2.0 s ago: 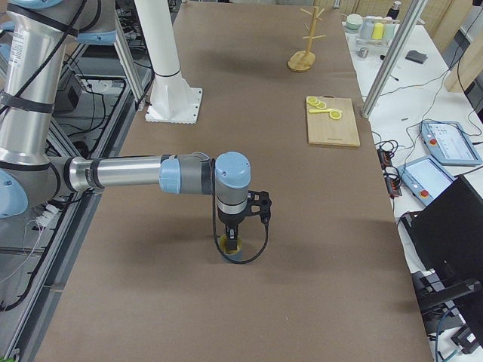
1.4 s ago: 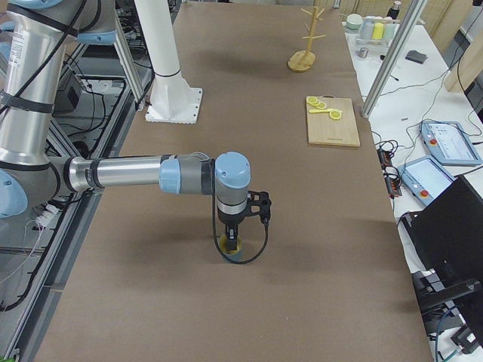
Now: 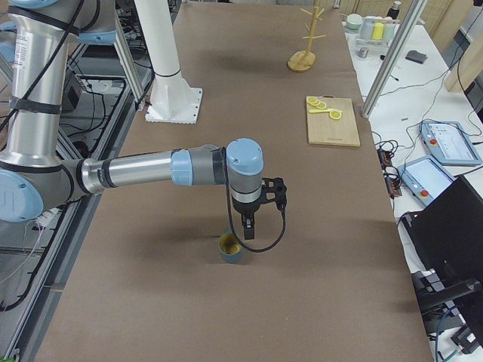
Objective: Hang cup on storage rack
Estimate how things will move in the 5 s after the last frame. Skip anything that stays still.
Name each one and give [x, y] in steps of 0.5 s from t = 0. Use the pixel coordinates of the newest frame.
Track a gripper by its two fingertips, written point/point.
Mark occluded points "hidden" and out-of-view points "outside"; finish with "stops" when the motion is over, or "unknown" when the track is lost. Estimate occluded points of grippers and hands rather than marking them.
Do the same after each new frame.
blue cup with yellow interior: [230, 248] [230, 248] [230, 248] [230, 248] [230, 248] [238, 242] [246, 235] [263, 218] [281, 187] [278, 154] [276, 121]
robot's right gripper: [247, 210]/[250, 236] [245, 221]/[248, 247] [242, 234]/[246, 259] [235, 245]/[239, 269] [234, 249]/[237, 268] [236, 257]/[236, 258] [243, 246]/[243, 247] [267, 228]/[267, 229] [288, 191]/[288, 192] [290, 145]/[290, 146] [278, 115]/[277, 116]

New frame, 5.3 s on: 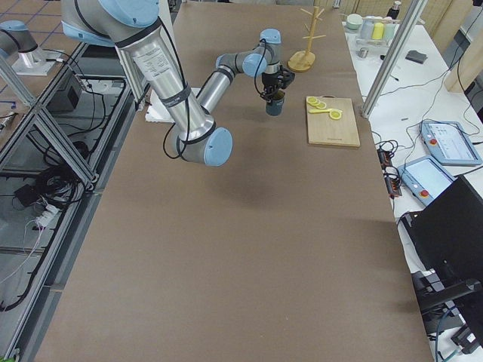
blue cup with yellow interior: [275, 103] [269, 101] [264, 99] stops
robot's left gripper: outside outside outside outside outside outside [276, 5]/[268, 7] [277, 27]/[267, 29] [272, 56]/[262, 58] [272, 74]/[263, 78] [273, 88]/[264, 91]
robot's right gripper: [271, 105]/[270, 106] [263, 98]/[262, 99] [259, 99]/[259, 99] [265, 94]/[258, 100] [275, 87]/[265, 98] [282, 105]/[275, 118] [283, 133]/[279, 149] [276, 171]/[276, 190] [260, 200]/[261, 224] [246, 220]/[247, 246] [245, 222]/[245, 248]

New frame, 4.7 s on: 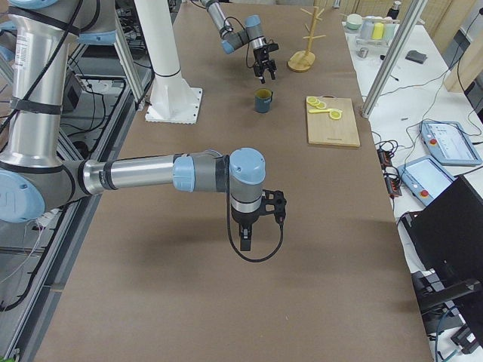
blue cup with yellow interior: [263, 100] [263, 101] [263, 101] [262, 101] [261, 102] [260, 103] [259, 103] [258, 101] [261, 97] [272, 88] [284, 76]
robot's left gripper: [273, 81]/[264, 84] [274, 90]/[264, 94] [276, 94]/[266, 98] [276, 97]/[267, 100] [273, 97]/[263, 100] [268, 100]/[263, 102] [267, 101]/[263, 102] [265, 101]/[264, 101] [267, 99]/[266, 99] [277, 91]/[276, 91] [286, 82]/[285, 82]

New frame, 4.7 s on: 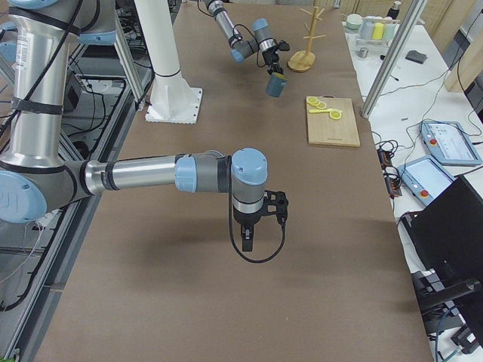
blue cup with yellow interior: [276, 84] [288, 71] [300, 57] [313, 45] [325, 32] [325, 28] [325, 24] [325, 21] [322, 21] [319, 21] [318, 22]
robot's left gripper: [281, 87]/[281, 87] [287, 79]/[287, 79] [294, 69]/[294, 68] [307, 58]/[307, 57] [317, 46]/[317, 45] [320, 39]/[320, 39] [319, 36]/[320, 36] [318, 34]/[318, 33] [315, 35]/[316, 34] [311, 34]/[311, 33] [310, 35]/[311, 34]

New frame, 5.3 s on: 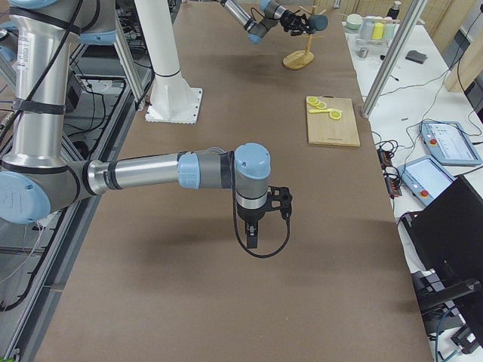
robot's left gripper: [310, 35]/[310, 34] [307, 39]/[312, 30] [303, 40]/[312, 25] [301, 38]/[310, 23] [298, 35]/[307, 20] [295, 30]/[304, 15] [289, 23]/[298, 7] [279, 22]/[285, 5] [272, 24]/[273, 10] [273, 25]/[267, 18] [276, 25]/[267, 25]

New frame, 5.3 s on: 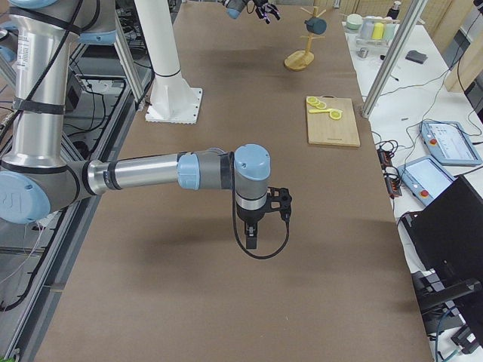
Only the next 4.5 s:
robot's left gripper: [278, 21]/[269, 25] [285, 12]/[276, 21] [290, 0]/[281, 12] outside/[277, 10] outside/[274, 6] outside/[274, 5] outside/[272, 1] outside outside outside
robot's right gripper: [250, 220]/[251, 246] [250, 220]/[251, 246] [250, 220]/[251, 246] [250, 221]/[251, 247] [250, 222]/[251, 248] [250, 224]/[251, 250] [250, 225]/[251, 251] [250, 225]/[251, 251] [248, 226]/[249, 252] [244, 230]/[244, 256]

